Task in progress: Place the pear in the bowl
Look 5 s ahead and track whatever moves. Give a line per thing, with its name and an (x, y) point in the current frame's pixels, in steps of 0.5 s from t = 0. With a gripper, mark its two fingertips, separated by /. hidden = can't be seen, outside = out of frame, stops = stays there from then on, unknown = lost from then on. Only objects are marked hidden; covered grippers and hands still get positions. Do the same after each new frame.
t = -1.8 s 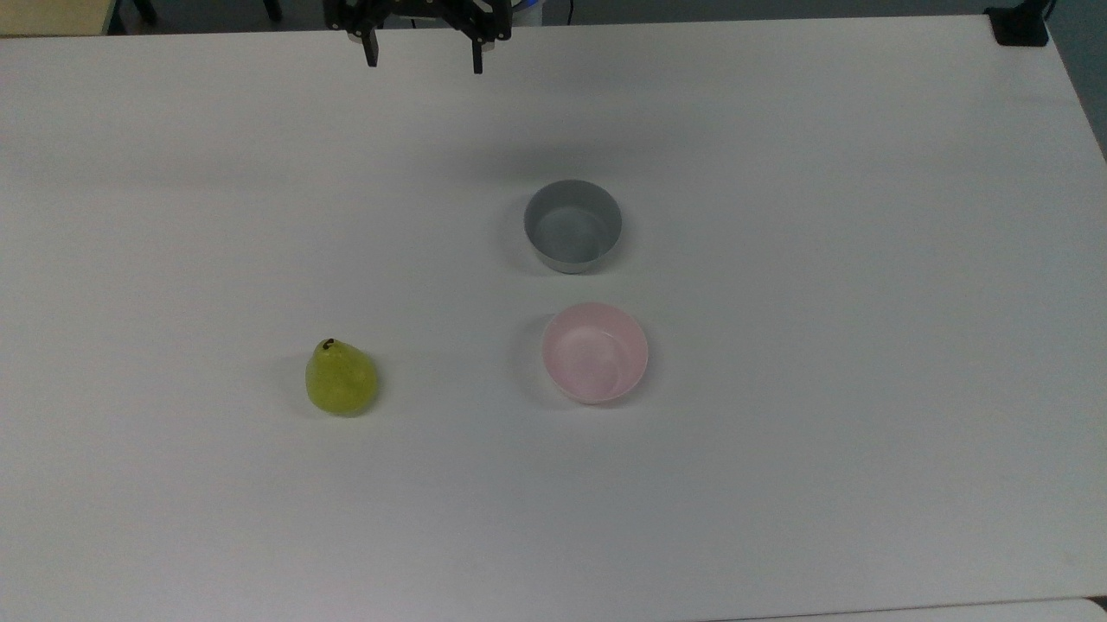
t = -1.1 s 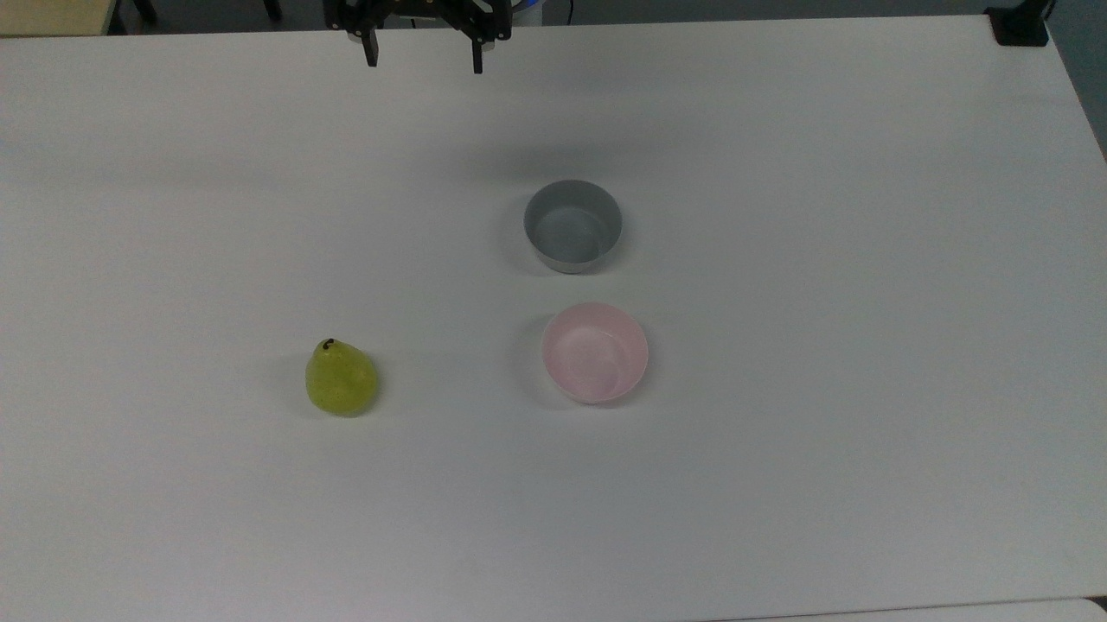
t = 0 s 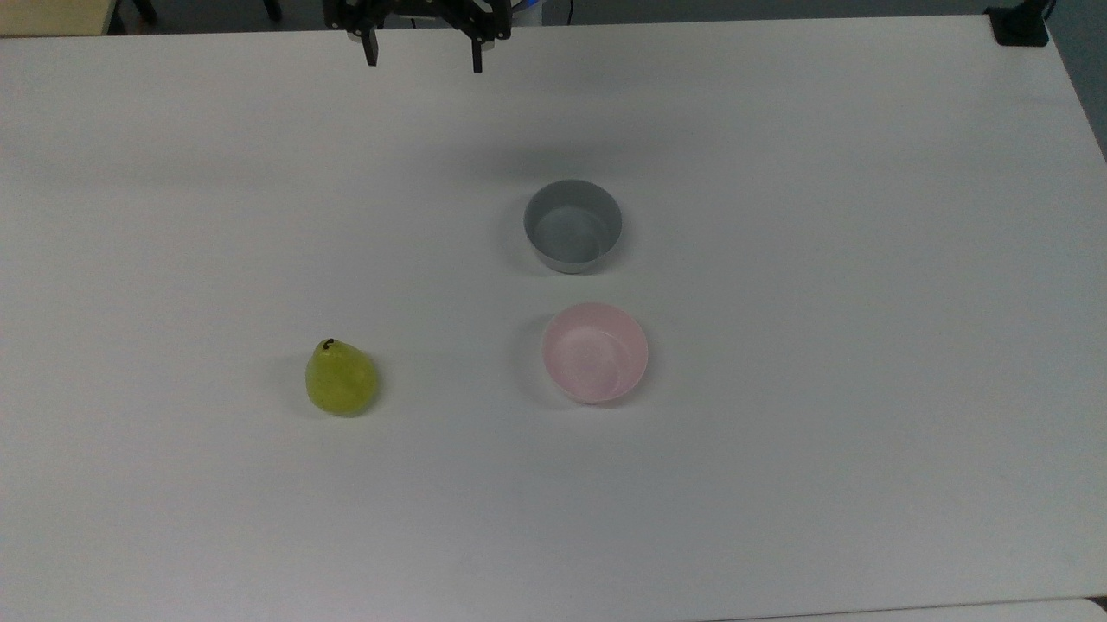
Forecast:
green pear: (343, 378) (343, 378) (343, 378) (343, 378) (343, 378) (343, 378) (341, 380) (337, 381) (319, 350) (310, 322) (367, 304)
gripper: (378, 59)/(473, 65) (363, 77)/(460, 85) (342, 125)/(439, 134) (297, 220)/(390, 234) (281, 284)/(369, 298) (293, 337)/(375, 349) (302, 369)/(382, 379) (305, 378)/(368, 385) (288, 370)/(355, 378) (262, 306)/(337, 318) (319, 302)/(395, 310)

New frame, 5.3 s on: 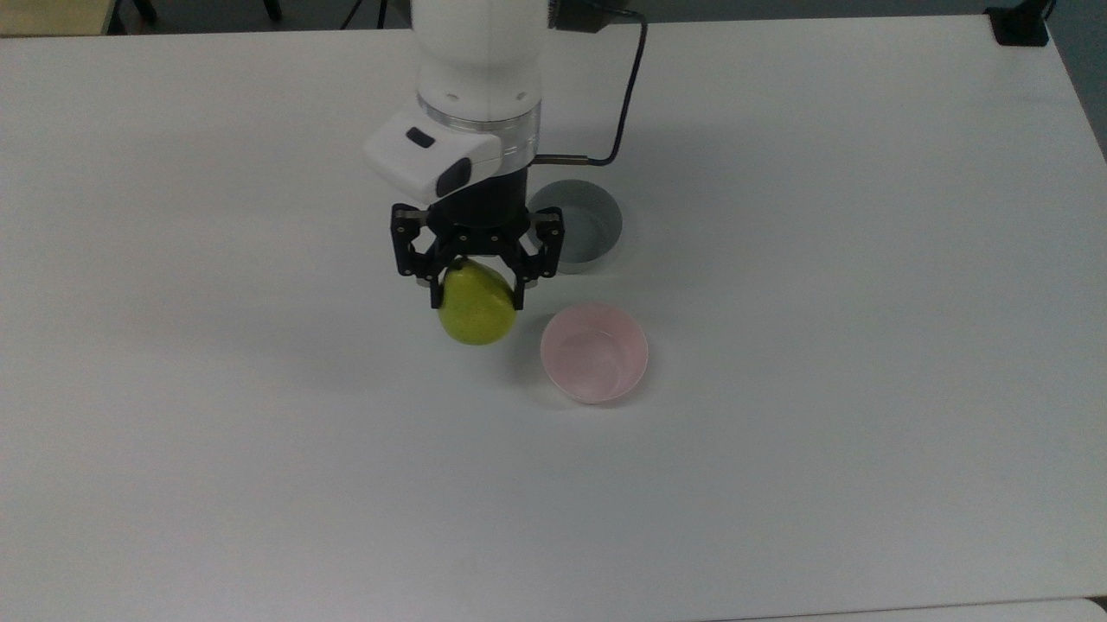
green pear: (476, 302) (572, 293) (602, 290) (596, 306) (599, 333) (597, 344) (593, 347) (581, 355) stops
gripper: (437, 302)/(512, 303) (542, 292)/(615, 294) (570, 290)/(640, 291) (565, 303)/(630, 304) (572, 337)/(634, 336) (569, 342)/(630, 341) (567, 344)/(628, 343) (558, 341)/(635, 341) (554, 340)/(633, 342) (544, 259)/(633, 269) (455, 138)/(553, 141)

